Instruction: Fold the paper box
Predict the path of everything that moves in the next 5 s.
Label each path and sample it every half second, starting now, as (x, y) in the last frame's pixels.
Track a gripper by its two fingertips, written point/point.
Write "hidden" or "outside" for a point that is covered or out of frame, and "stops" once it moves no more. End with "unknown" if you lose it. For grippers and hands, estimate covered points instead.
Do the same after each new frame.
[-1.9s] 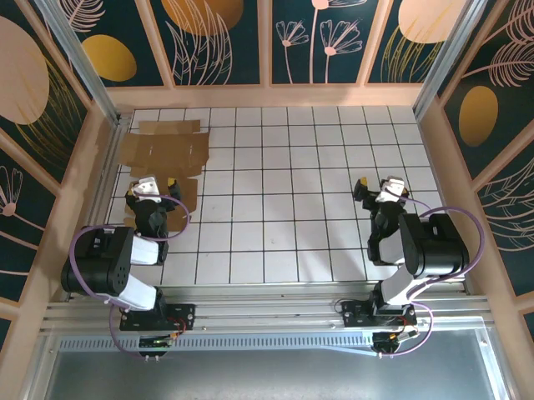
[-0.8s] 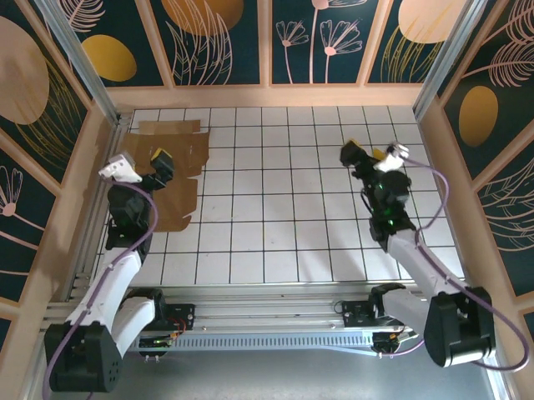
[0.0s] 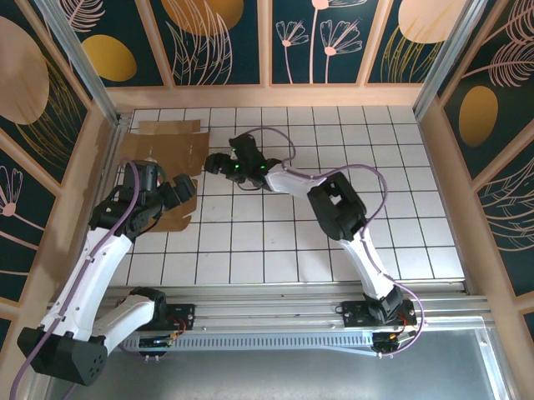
brown cardboard box blank: (163, 173) (163, 173) (190, 175) (236, 182) (249, 194) (252, 196) (252, 196) (252, 196) (249, 198) (251, 193) (254, 186)
robot's left gripper: (158, 199)/(186, 185) (153, 203)/(182, 189) (154, 202)/(183, 187) (189, 193)/(213, 179) (232, 195)/(253, 184) (247, 200)/(263, 194) (246, 210)/(262, 204) (244, 209)/(260, 204) (242, 209)/(257, 204) (221, 182)/(247, 176) (221, 124)/(246, 148)
robot's right gripper: (207, 166)/(224, 172) (191, 186)/(200, 188) (201, 191)/(202, 191) (282, 202)/(282, 202) (277, 200)/(288, 200) (282, 111)/(299, 112) (266, 139)/(277, 138) (266, 144)/(277, 142) (269, 146)/(270, 146) (272, 140)/(273, 140) (278, 133)/(278, 133)

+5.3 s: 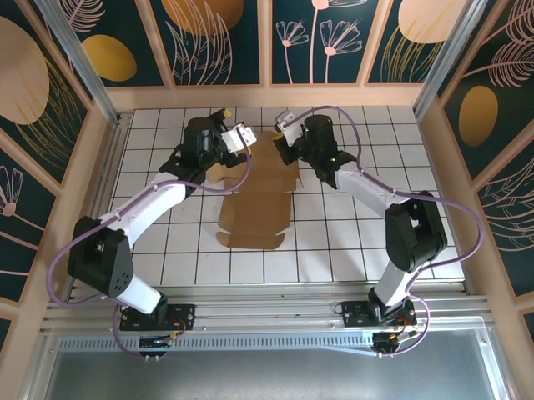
brown cardboard box blank: (255, 184) (255, 187) (256, 190) (257, 193) (257, 195) (256, 196) (248, 192) (243, 181) (252, 178) (255, 186) (258, 190)
robot's left gripper: (230, 117)/(247, 145) (246, 119)/(255, 149) (248, 137)/(250, 144) (247, 138)/(251, 147) (244, 164)/(260, 164) (241, 193)/(264, 190) (225, 182)/(252, 179) (216, 122)/(243, 145) (250, 116)/(255, 147) (256, 131)/(258, 149) (256, 142)/(257, 145)
robot's right gripper: (275, 138)/(276, 137) (275, 141)/(276, 141) (276, 143)/(281, 138) (286, 136)/(304, 127) (295, 126)/(310, 126) (274, 148)/(286, 146) (278, 150)/(279, 150) (282, 134)/(283, 134) (285, 144)/(285, 143) (282, 149)/(282, 148) (276, 158)/(282, 148)

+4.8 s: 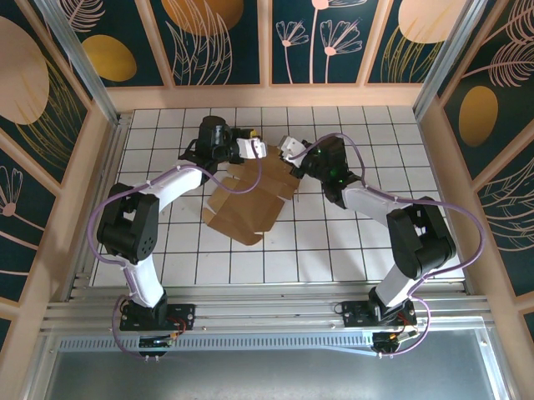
brown cardboard box blank: (255, 188) (259, 199) (260, 207) (263, 195) (261, 190) (259, 185) (254, 179) (248, 180) (245, 177) stops
robot's left gripper: (256, 136)/(257, 143) (257, 146)/(257, 149) (261, 163)/(261, 164) (266, 141)/(266, 142) (267, 140)/(267, 144) (257, 151)/(258, 165) (200, 88)/(222, 85) (224, 127)/(238, 121) (229, 137)/(243, 138) (237, 136)/(245, 136) (232, 141)/(245, 140)
robot's right gripper: (280, 151)/(281, 150) (276, 152)/(289, 135) (273, 137)/(287, 133) (278, 148)/(290, 146) (281, 151)/(292, 149) (281, 154)/(291, 153) (274, 153)/(285, 151) (267, 153)/(278, 152) stops

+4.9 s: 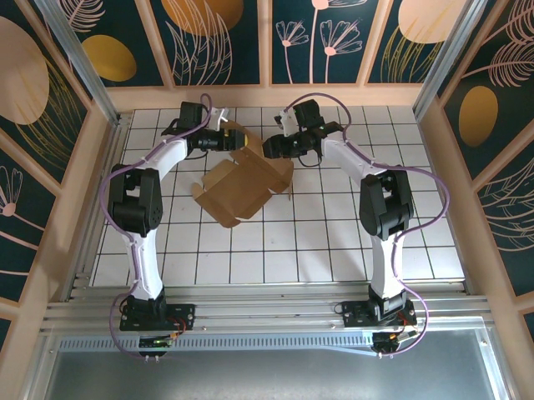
brown cardboard box blank: (245, 176) (245, 176) (245, 176) (244, 173) (247, 174) (251, 178) (254, 183) stops
robot's left gripper: (236, 141)/(246, 141) (205, 128)/(223, 131) (220, 150)/(235, 153) (230, 151)/(242, 152) (239, 152)/(243, 152) (244, 158)/(244, 158) (250, 161)/(250, 161) (247, 162)/(251, 165) (238, 154)/(248, 162) (214, 127)/(227, 136) (228, 132)/(238, 143)
robot's right gripper: (264, 153)/(275, 152) (264, 153)/(275, 152) (264, 153)/(275, 152) (263, 153)/(274, 152) (263, 154)/(274, 153) (263, 156)/(275, 156) (264, 159)/(275, 160) stops

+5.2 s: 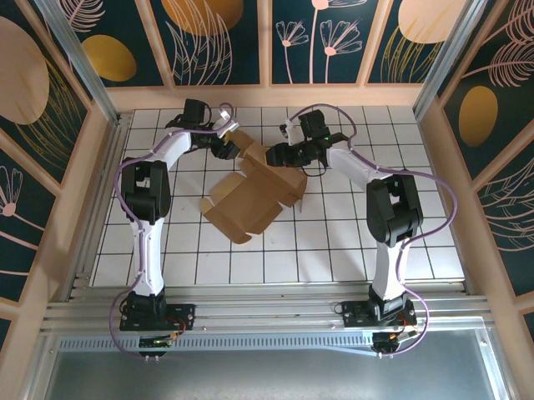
brown cardboard box blank: (253, 188) (253, 188) (251, 185) (251, 188) (253, 188) (254, 189) (254, 189) (253, 189) (249, 188) (241, 183) (238, 180)
robot's left gripper: (230, 138)/(239, 150) (237, 145)/(239, 148) (239, 147)/(239, 147) (235, 151)/(236, 151) (244, 160)/(244, 160) (246, 167)/(253, 169) (239, 161)/(249, 167) (224, 151)/(237, 164) (235, 147)/(244, 161) (246, 147)/(252, 158) (253, 150)/(257, 158)

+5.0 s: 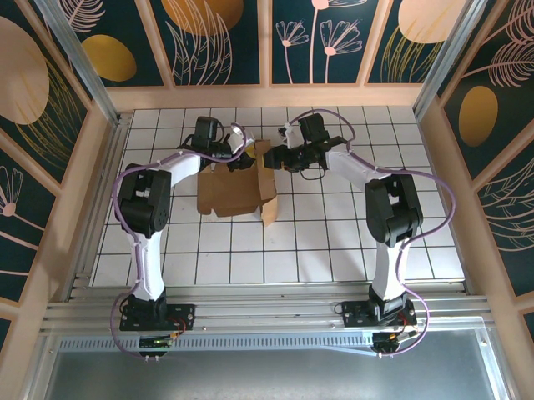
brown cardboard box blank: (238, 180) (235, 176) (234, 175) (232, 185) (223, 200) (220, 204) (225, 203) (251, 198) (299, 173) (296, 190) (297, 189)
robot's left gripper: (253, 150)/(257, 158) (258, 146)/(264, 160) (264, 146)/(269, 163) (254, 146)/(262, 169) (248, 141)/(258, 165) (214, 125)/(234, 138) (195, 153)/(220, 156) (191, 146)/(217, 149) (211, 140)/(233, 159) (233, 128)/(246, 151) (253, 146)/(255, 166)
robot's right gripper: (262, 165)/(272, 167) (261, 164)/(270, 165) (263, 164)/(271, 164) (265, 164)/(273, 164) (266, 163)/(275, 164) (276, 176)/(291, 176) (266, 191)/(278, 188) (296, 167)/(296, 167) (307, 142)/(307, 142) (306, 149)/(306, 149) (304, 150)/(304, 150)

